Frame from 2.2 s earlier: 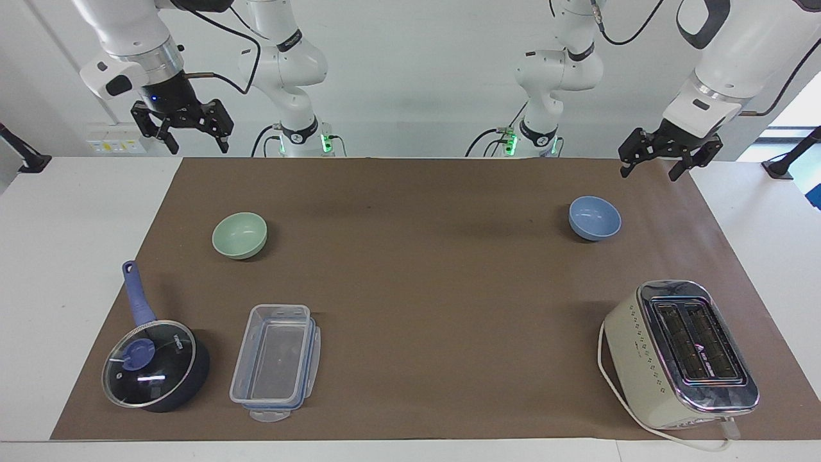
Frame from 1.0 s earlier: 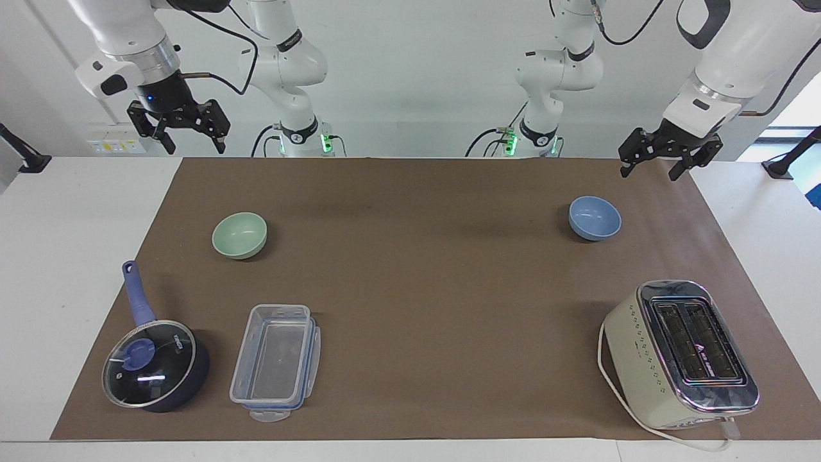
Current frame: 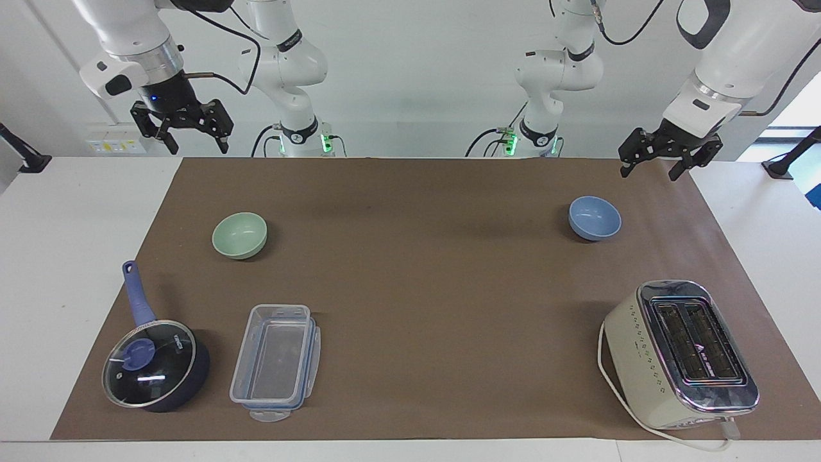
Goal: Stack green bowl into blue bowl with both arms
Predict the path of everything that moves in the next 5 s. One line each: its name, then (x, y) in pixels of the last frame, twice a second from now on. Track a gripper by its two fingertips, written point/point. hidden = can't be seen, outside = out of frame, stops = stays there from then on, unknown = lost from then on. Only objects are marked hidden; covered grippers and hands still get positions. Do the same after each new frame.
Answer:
robot's left gripper: (627, 174)/(672, 177) (627, 174)/(672, 177) (627, 174)/(672, 177) (627, 174)/(672, 177) (627, 173)/(672, 176) (631, 173)/(675, 176) (624, 182)/(665, 184) (621, 194)/(659, 197) (617, 202)/(650, 208) (604, 209)/(634, 216) (606, 218)/(628, 223)

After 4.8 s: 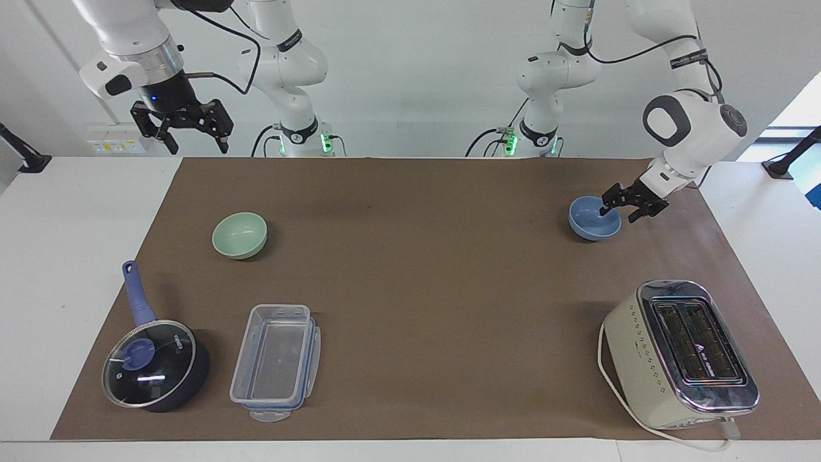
blue bowl: (595, 218) (595, 218) (594, 217) (594, 216) (590, 203) (528, 214) (485, 232) (455, 249) (445, 257) (437, 259) (434, 258)
robot's left gripper: (603, 215)/(629, 222) (607, 221)/(624, 225) (612, 223)/(613, 224) (615, 219)/(617, 220) (603, 211)/(604, 211) (550, 219)/(552, 220) (501, 232)/(502, 232) (477, 250)/(478, 250) (469, 258)/(470, 258) (461, 261)/(462, 261) (454, 257)/(458, 257)

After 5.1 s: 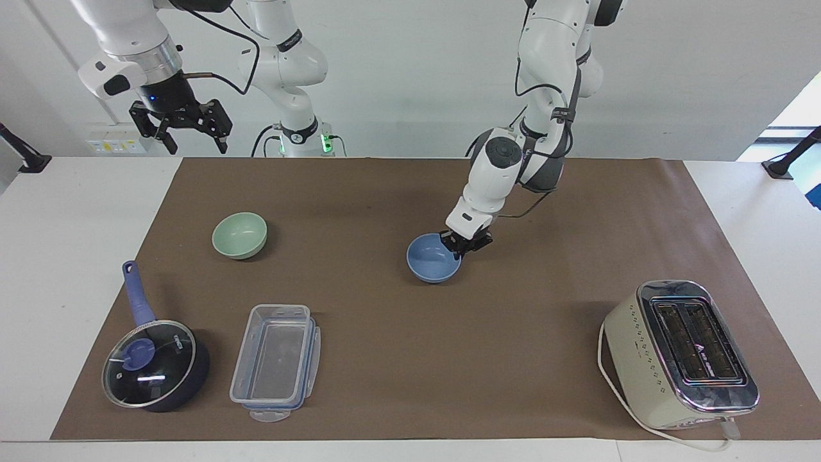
robot's left gripper: (451, 257)/(462, 257) (469, 247)/(504, 250) (557, 214)/(598, 221) (628, 192)/(672, 198) (635, 182)/(680, 188) (630, 176)/(674, 181) (628, 176)/(672, 181) (630, 176)/(675, 181) (625, 173)/(668, 178) stops
robot's right gripper: (173, 151)/(220, 150) (173, 151)/(219, 150) (173, 151)/(219, 150) (173, 151)/(219, 150) (173, 158)/(219, 158) (196, 203)/(237, 202) (199, 229)/(237, 226) (197, 236)/(234, 232) (194, 240)/(230, 236) (203, 244)/(226, 240) (215, 242)/(217, 242)

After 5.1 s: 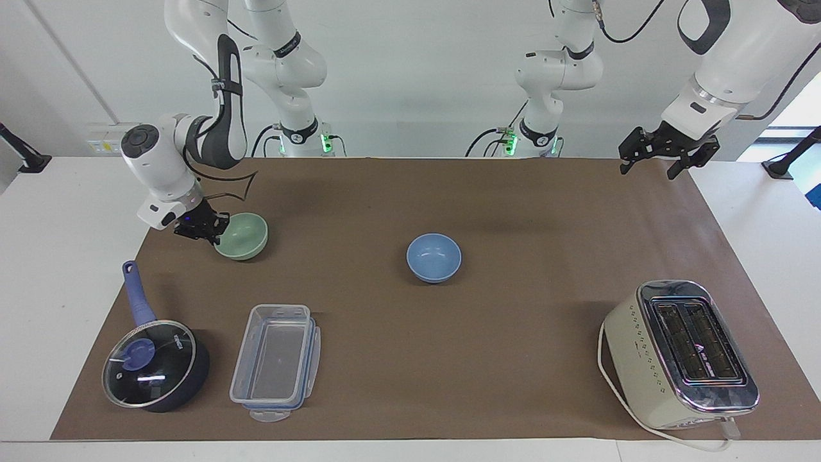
green bowl: (241, 236) (257, 230) (288, 224) (340, 220) (387, 220) (423, 231) (439, 239) (438, 249) stops
robot's right gripper: (215, 241)/(216, 241) (216, 232)/(217, 231) (265, 229)/(267, 229) (311, 222)/(313, 222) (366, 220)/(367, 220) (400, 233)/(401, 233) (409, 245)/(411, 245) stops

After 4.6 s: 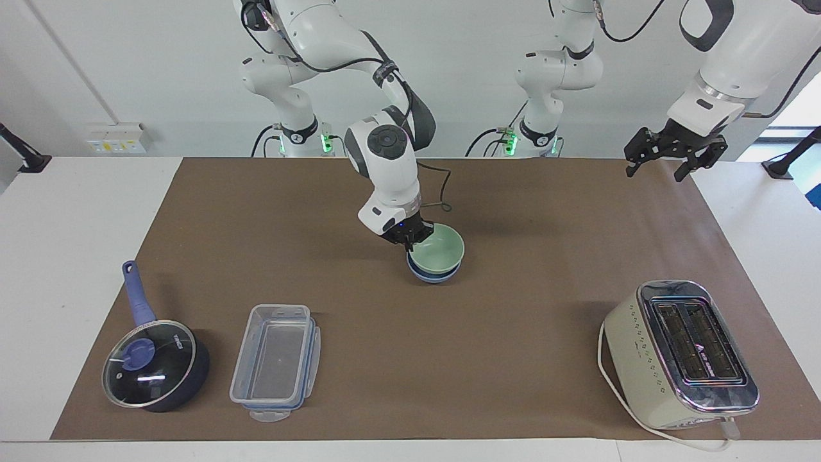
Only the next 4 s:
robot's right gripper: (409, 249)/(410, 249) (409, 251)/(410, 251) (407, 251)/(412, 251) (400, 253)/(414, 253) (339, 249)/(379, 251) (276, 207)/(318, 209) (220, 172)/(261, 176) (183, 151)/(225, 156) (176, 141)/(220, 147)

